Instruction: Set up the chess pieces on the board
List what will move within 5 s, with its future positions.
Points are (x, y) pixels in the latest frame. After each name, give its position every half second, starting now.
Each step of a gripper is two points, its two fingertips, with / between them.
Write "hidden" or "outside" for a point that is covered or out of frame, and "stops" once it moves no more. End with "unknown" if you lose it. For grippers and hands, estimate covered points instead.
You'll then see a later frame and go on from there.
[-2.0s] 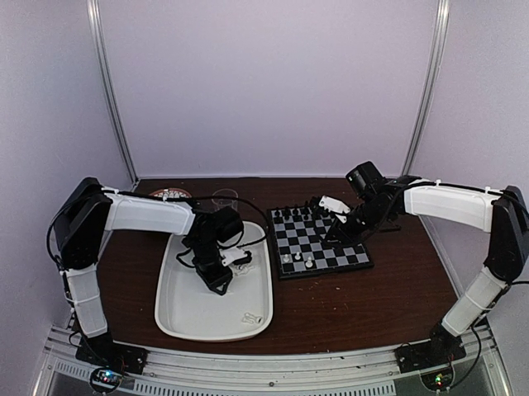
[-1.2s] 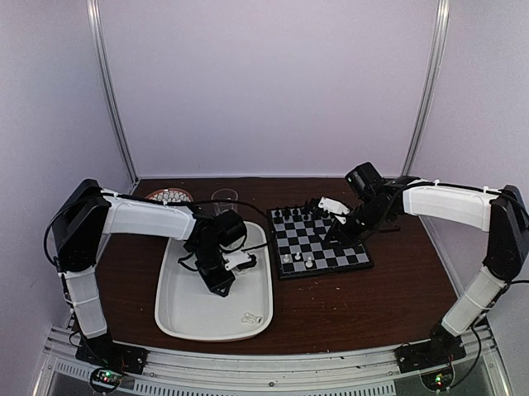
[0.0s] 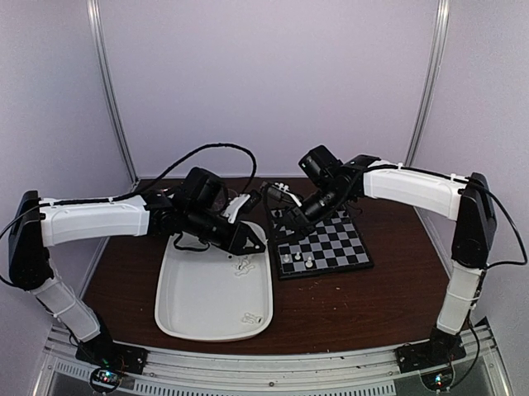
white chess bishop: (266, 248) (268, 247) (275, 243) (308, 239) (345, 245) (338, 254) (340, 254) (341, 256) stops
robot's left gripper: (260, 247)/(263, 249) (261, 248)/(265, 249) (259, 248)/(266, 250) (248, 250)/(256, 254) (245, 254)/(253, 258) (243, 254)/(251, 259) (243, 255)/(252, 259) (243, 255)/(252, 259) (243, 254)/(251, 259) (242, 255)/(251, 259) (208, 259)/(218, 261)
robot's right gripper: (270, 244)/(272, 241) (266, 244)/(268, 242) (268, 242)/(269, 241) (327, 227)/(328, 226) (349, 241)/(350, 240) (340, 251)/(341, 250) (342, 251)/(343, 249) (342, 253)/(343, 251) (343, 255)/(344, 253) (342, 258)/(347, 250) (354, 241)/(360, 232)

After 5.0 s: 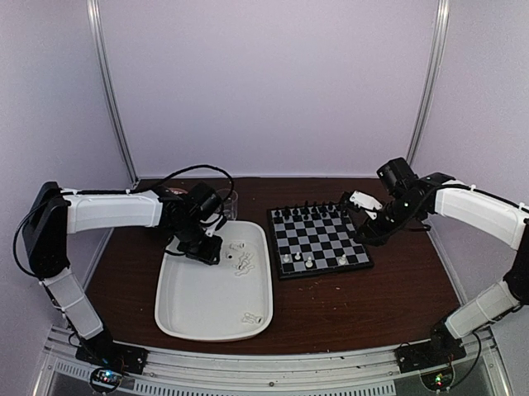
white chess knight: (231, 256) (231, 256) (231, 256) (230, 256) (230, 252) (240, 235) (248, 235) stops
robot's left gripper: (208, 259)/(218, 261) (220, 251)/(232, 250) (226, 255)/(234, 254) (225, 256)/(231, 256) (224, 256)/(229, 257) (234, 237)/(238, 238) (245, 235)/(248, 235) (248, 236)/(251, 238) (246, 234)/(249, 235) stops
robot's right gripper: (354, 241)/(360, 232) (354, 241)/(359, 234) (353, 243)/(358, 236) (353, 243)/(358, 236) (353, 244)/(357, 236) (332, 227)/(335, 220) (266, 228)/(269, 227) (247, 221)/(250, 225) (249, 227)/(252, 231) (249, 230)/(251, 232) (250, 232)/(250, 232)

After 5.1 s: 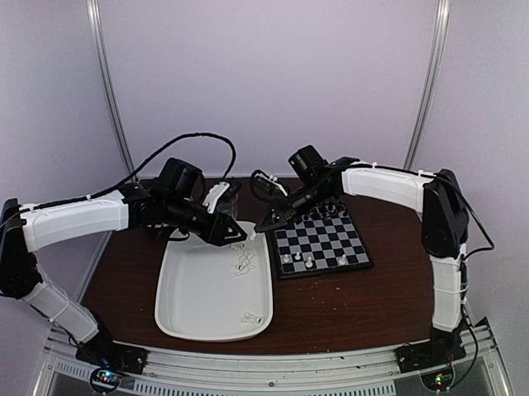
white chess knight: (252, 235) (335, 223) (344, 236) (353, 250) (354, 256) stops
robot's left gripper: (238, 233)/(246, 237) (232, 229)/(240, 233) (231, 230)/(240, 234) (230, 229)/(239, 233) (229, 228)/(238, 233) (228, 231)/(238, 235) (228, 232)/(237, 236) (212, 256)/(223, 260) (225, 243)/(236, 245) (233, 233)/(242, 238) (233, 237)/(239, 241)
robot's right gripper: (257, 230)/(258, 230) (337, 220)/(338, 219) (357, 246)/(358, 245) (356, 249)/(357, 248) (354, 253)/(355, 252) (353, 255)/(354, 254) (352, 256)/(355, 252) (362, 240)/(367, 235) stops

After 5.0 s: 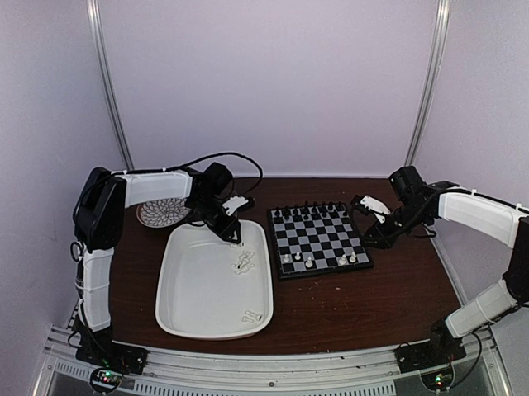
white chess knight: (237, 245) hidden hidden hidden hidden (237, 230) (243, 224) (250, 218) (251, 223) (255, 223) (290, 223)
robot's left gripper: (233, 238)/(239, 242) (233, 246)/(239, 252) (240, 252)/(244, 257) (241, 254)/(243, 257) (232, 251)/(234, 254) (231, 235)/(234, 238) (237, 225)/(240, 226) (245, 224)/(249, 225) (248, 230)/(252, 232) (248, 230)/(256, 233) (224, 229)/(237, 236)
robot's right gripper: (361, 244)/(365, 239) (360, 244)/(364, 239) (360, 245)/(364, 240) (360, 246)/(363, 241) (359, 246)/(363, 241) (318, 224)/(322, 221) (260, 226)/(265, 224) (252, 226)/(257, 225) (253, 222)/(256, 222) (255, 221)/(256, 221) (296, 216)/(297, 215)

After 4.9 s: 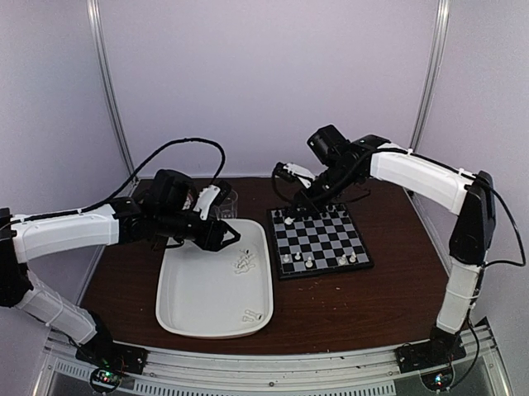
white chess knight: (288, 220) (304, 244) (300, 259) (300, 263) stops
robot's left gripper: (227, 231)/(239, 237) (218, 230)/(231, 237) (215, 230)/(228, 237) (215, 232)/(228, 239) (215, 233)/(228, 240) (215, 235)/(229, 242) (216, 236)/(229, 242) (216, 244)/(229, 250) (226, 261)/(235, 266) (230, 268)/(240, 272) (237, 270)/(242, 272)
robot's right gripper: (290, 216)/(291, 216) (305, 241)/(305, 239) (300, 257)/(300, 256) (299, 262)/(300, 260) (300, 265)/(300, 263) (298, 262)/(299, 261) (299, 263)/(301, 258) (304, 236)/(307, 230) (339, 220)/(343, 215) stops

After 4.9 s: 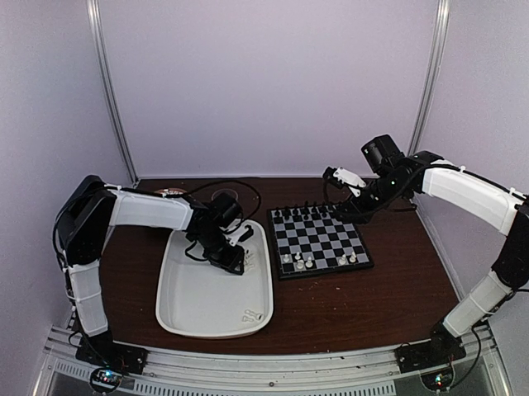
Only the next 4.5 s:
white chess pawn: (244, 269) (245, 268) (243, 262) (252, 248) (258, 238) (260, 237) (261, 238) (259, 238) (286, 232) (341, 239)
white chess pawn: hidden hidden (238, 264) (246, 252) (253, 243) (255, 243) stops
robot's left gripper: (234, 270)/(242, 273) (239, 271)/(242, 273) (234, 261)/(236, 262) (243, 248)/(245, 249) (248, 249)/(250, 250) (251, 249)/(252, 250) (251, 249)/(252, 250) (251, 247)/(253, 249) (251, 247)/(252, 248) (252, 254)/(253, 256)
robot's right gripper: (337, 218)/(341, 213) (337, 219)/(340, 214) (328, 220)/(332, 215) (286, 219)/(290, 219) (265, 233)/(269, 234) (260, 233)/(262, 235) (259, 232)/(261, 234) (260, 234)/(261, 236) (272, 235)/(273, 235) (356, 230)/(358, 229)

